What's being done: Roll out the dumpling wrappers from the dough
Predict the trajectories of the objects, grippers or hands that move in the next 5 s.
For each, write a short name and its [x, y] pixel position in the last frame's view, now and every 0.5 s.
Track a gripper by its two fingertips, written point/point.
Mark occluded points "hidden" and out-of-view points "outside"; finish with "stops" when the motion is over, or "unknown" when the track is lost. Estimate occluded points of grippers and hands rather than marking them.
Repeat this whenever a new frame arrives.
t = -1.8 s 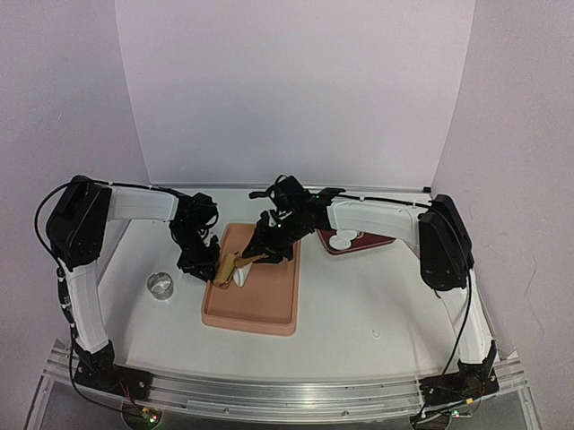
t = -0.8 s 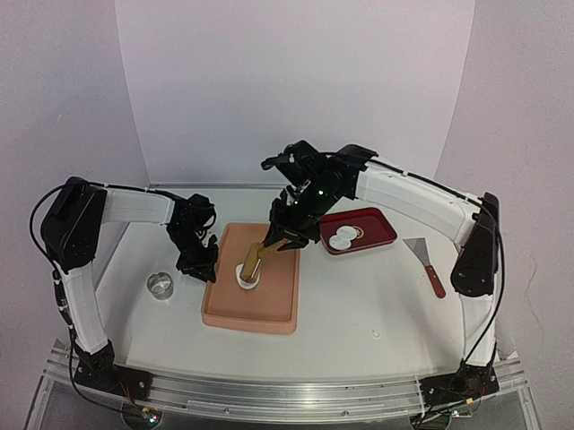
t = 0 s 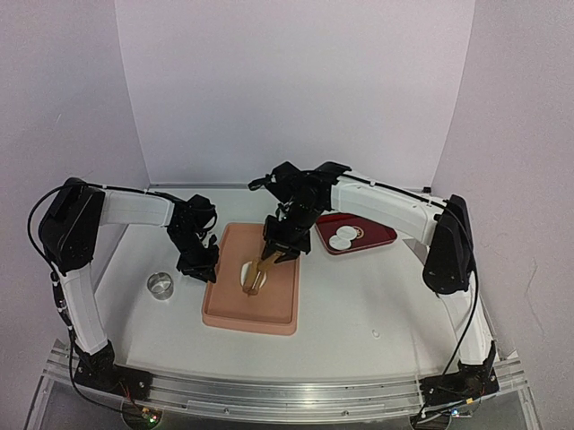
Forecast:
wooden dough roller: [257, 272] [258, 272] [263, 273] [278, 273] [289, 272] [297, 266] [296, 255] [288, 263] [286, 284] [289, 282] [294, 266]
left gripper: [208, 281]/[215, 282] [208, 281]/[216, 282] [209, 281]/[216, 282] [209, 281]/[216, 282] [209, 281]/[216, 282] [210, 283]/[219, 283] [208, 273]/[221, 272] [208, 261]/[222, 260] [208, 266]/[219, 265] [202, 287]/[214, 284] [198, 295]/[217, 292]
right gripper: [263, 259]/[274, 262] [266, 260]/[277, 264] [275, 261]/[285, 266] [290, 260]/[299, 265] [298, 257]/[308, 261] [302, 251]/[313, 255] [299, 240]/[312, 244] [292, 247]/[305, 253] [289, 268]/[302, 273] [294, 266]/[306, 271] [297, 250]/[309, 253]

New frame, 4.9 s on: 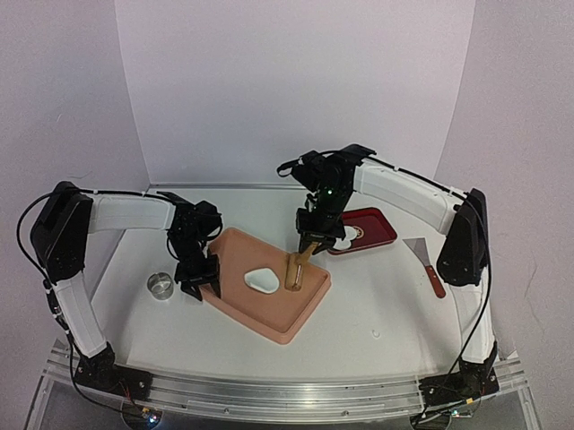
wooden dough roller: [298, 268] [277, 259] [270, 264] [275, 277] [274, 276] [271, 274] [247, 270] [236, 267] [254, 268] [283, 262] [282, 262]
pink tray: [258, 283] [258, 283] [258, 283] [258, 283] [258, 283] [258, 283] [258, 283] [260, 280] [263, 270] [265, 263] [265, 269]
white dough piece: [262, 280] [263, 281] [263, 281] [261, 281] [262, 282] [260, 283] [258, 282] [259, 278] [263, 267] [265, 259] [264, 266]
left gripper: [201, 300]/[220, 297] [185, 271]/[204, 271] [186, 264]/[203, 265] [190, 266]/[206, 269] [192, 265]/[202, 267] [192, 264]/[202, 267] [193, 265]/[202, 267] [194, 265]/[203, 268] [197, 267]/[206, 268] stops
right gripper: [300, 252]/[312, 254] [282, 244]/[295, 248] [275, 250]/[287, 255] [277, 262]/[289, 267] [278, 262]/[290, 267] [280, 260]/[290, 266] [258, 260]/[269, 267] [246, 256]/[256, 262] [262, 254]/[274, 259] [290, 245]/[303, 249] [287, 244]/[299, 247]

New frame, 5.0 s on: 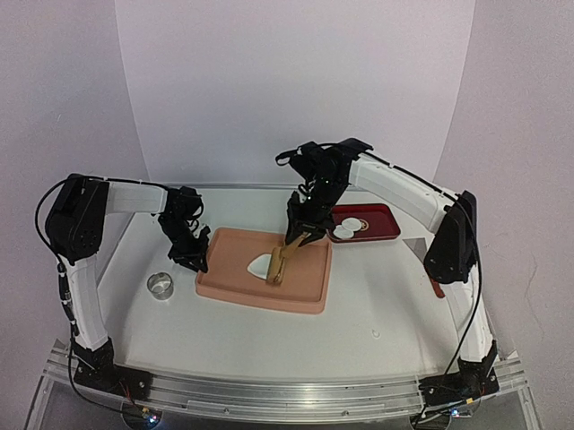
wooden dough roller: [282, 262] [284, 264] [284, 263] [283, 264] [281, 264] [275, 264] [257, 265] [240, 265] [228, 265] [231, 264] [242, 257]
right gripper: [287, 244]/[299, 246] [289, 248]/[300, 250] [293, 245]/[303, 248] [292, 247]/[302, 249] [287, 248]/[298, 250] [281, 248]/[291, 250] [266, 249]/[276, 252] [251, 250]/[261, 254] [239, 250]/[249, 255] [242, 249]/[252, 253] [251, 242]/[262, 246]

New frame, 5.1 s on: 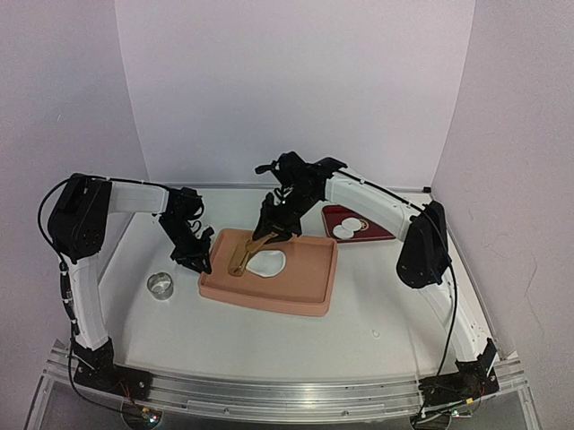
wooden dough roller: [245, 254] [254, 235] [270, 253] [272, 262] [274, 269] [276, 276] [273, 275] [262, 273] [240, 268] [228, 270] [240, 272]
pink tray: [270, 271] [273, 271] [270, 279] [269, 282] [268, 283] [267, 285] stops
white dough piece: [266, 262] [269, 262] [267, 271] [266, 275] [265, 277] [264, 278] [262, 279] stops
right gripper: [254, 239]/[265, 244] [265, 221]/[277, 227] [278, 239]/[290, 244] [280, 247]/[292, 252] [282, 253]/[294, 258] [284, 260]/[296, 265] [281, 262]/[293, 266] [271, 260]/[283, 265] [251, 257]/[262, 262] [237, 256]/[249, 261] [248, 257]/[260, 262]

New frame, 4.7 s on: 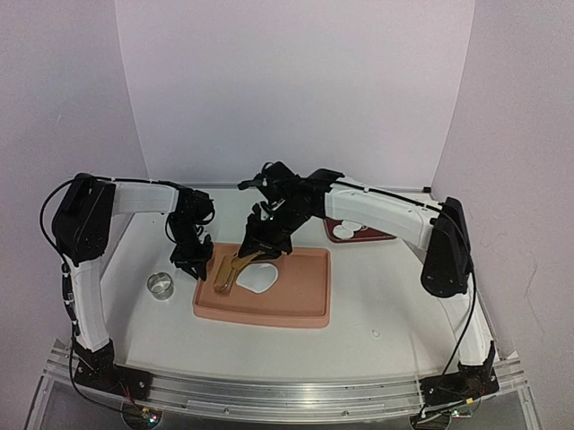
wooden dough roller: [231, 271] [246, 273] [261, 275] [264, 278] [265, 278] [266, 280] [260, 280] [245, 276] [226, 276] [236, 283] [253, 288]
pink tray: [264, 285] [265, 288] [266, 290] [266, 290] [266, 290] [266, 290] [266, 291] [266, 291] [266, 291] [266, 293] [265, 297]
white dough piece: [257, 277] [258, 280] [259, 284] [259, 285] [259, 285] [259, 286] [258, 286] [257, 285] [257, 285] [256, 286] [254, 290]
right gripper: [239, 256]/[250, 261] [254, 258]/[266, 263] [269, 260]/[281, 266] [271, 262]/[283, 269] [273, 263]/[284, 270] [273, 265]/[285, 271] [268, 266]/[280, 272] [253, 265]/[264, 271] [235, 265]/[247, 271] [243, 269]/[256, 273] [259, 271]/[271, 274]

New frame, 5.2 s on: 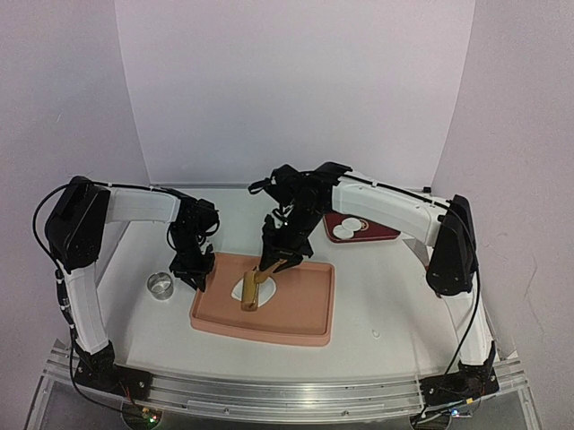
wooden dough roller: [255, 287] [260, 286] [269, 285] [276, 283] [276, 282] [271, 282] [265, 283] [259, 284] [253, 284] [237, 285] [225, 282]
right gripper: [261, 270]/[273, 272] [270, 268]/[281, 272] [280, 267]/[290, 272] [287, 266]/[297, 270] [287, 264]/[297, 269] [281, 265]/[291, 269] [275, 266]/[285, 270] [269, 267]/[279, 270] [261, 268]/[271, 271] [246, 269]/[257, 273] [233, 268]/[245, 271]

